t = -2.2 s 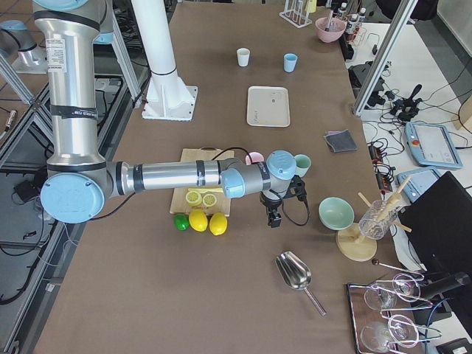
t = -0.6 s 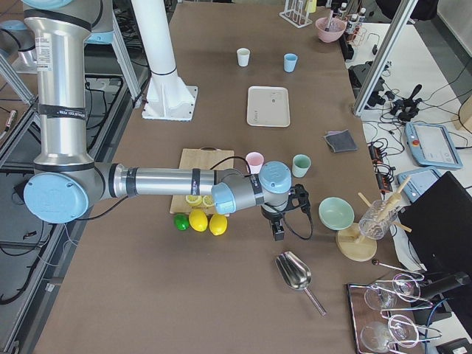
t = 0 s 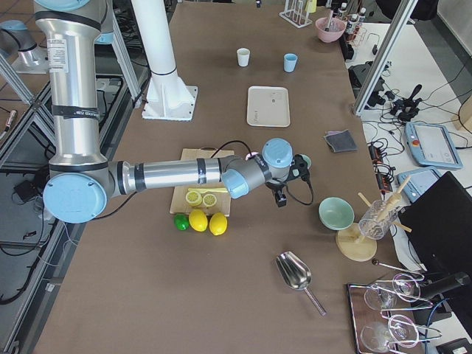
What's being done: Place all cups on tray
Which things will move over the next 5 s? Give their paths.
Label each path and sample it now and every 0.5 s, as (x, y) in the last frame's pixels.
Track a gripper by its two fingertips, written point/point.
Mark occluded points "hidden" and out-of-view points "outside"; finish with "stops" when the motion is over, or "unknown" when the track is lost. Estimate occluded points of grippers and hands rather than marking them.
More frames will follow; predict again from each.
pink cup: (254, 163) (254, 163) (254, 163) (254, 163) (254, 160) (255, 152) (255, 135) (255, 118) (255, 109) stops
cream white cup: (243, 57) (243, 57) (243, 57) (243, 57) (243, 57) (243, 57) (243, 58) (243, 59) (248, 62) (257, 68) (260, 76)
robot's left gripper: (259, 2)/(258, 5) (258, 16)/(257, 21) (258, 23)/(258, 28) (258, 23)/(259, 28) (258, 24)/(258, 29) (251, 32)/(251, 38) (245, 40)/(244, 46) (244, 49)/(243, 52) (246, 54)/(246, 54) (256, 61)/(256, 61) (263, 73)/(263, 73)
robot's right gripper: (270, 181)/(278, 202) (262, 149)/(267, 168) (257, 150)/(262, 166) (252, 162)/(256, 175) (252, 168)/(253, 171) (259, 150)/(259, 151) (261, 123)/(261, 124) (257, 114)/(257, 114) (255, 110)/(256, 113) (272, 108)/(275, 121) (292, 137)/(298, 153)

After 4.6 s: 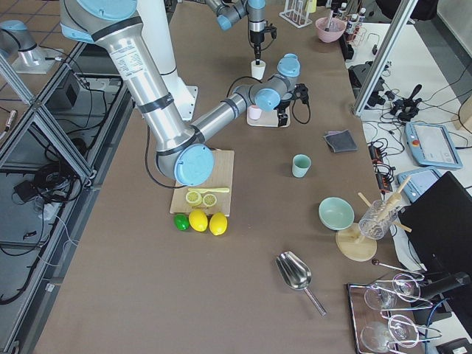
green cup: (301, 166) (301, 166) (300, 166) (300, 166) (299, 166) (291, 141) (279, 105) (273, 107) stops
cream white cup: (258, 69) (260, 77) (263, 85) (264, 89) (264, 89) (264, 89) (264, 89) hidden hidden hidden hidden
robot's left gripper: (257, 63)/(257, 63) (263, 74)/(263, 75) (264, 80)/(264, 81) (263, 75)/(265, 83) (265, 66)/(267, 75) (272, 41)/(270, 50) (280, 40)/(279, 48) (286, 48)/(286, 56) (287, 49)/(288, 56) (287, 54)/(287, 56) (291, 53)/(291, 54)
robot's right gripper: (275, 111)/(279, 125) (294, 142)/(300, 158) (296, 160)/(302, 177) (298, 168)/(301, 180) (301, 169)/(301, 170) (301, 143)/(301, 144) (278, 115)/(278, 116) (271, 113)/(271, 114) (271, 104)/(273, 116) (274, 98)/(276, 113) (281, 98)/(283, 113)

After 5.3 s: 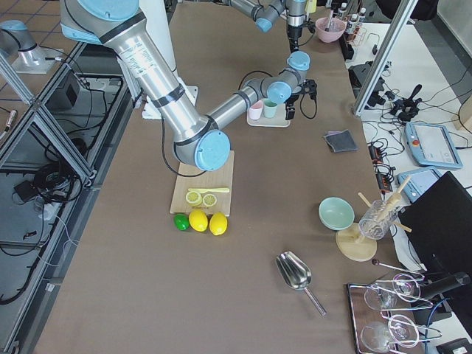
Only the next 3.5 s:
robot's left gripper: (292, 58)/(292, 58) (282, 75)/(283, 75) (276, 81)/(277, 82) (284, 58)/(286, 64) (287, 23)/(284, 31) (276, 3)/(273, 11) (270, 2)/(268, 10) (268, 2)/(266, 10)
robot's right gripper: (284, 103)/(287, 119) (290, 117)/(294, 133) (291, 121)/(296, 137) (296, 124)/(300, 140) (303, 147)/(309, 165) (298, 184)/(305, 205) (293, 201)/(300, 223) (294, 207)/(301, 230)

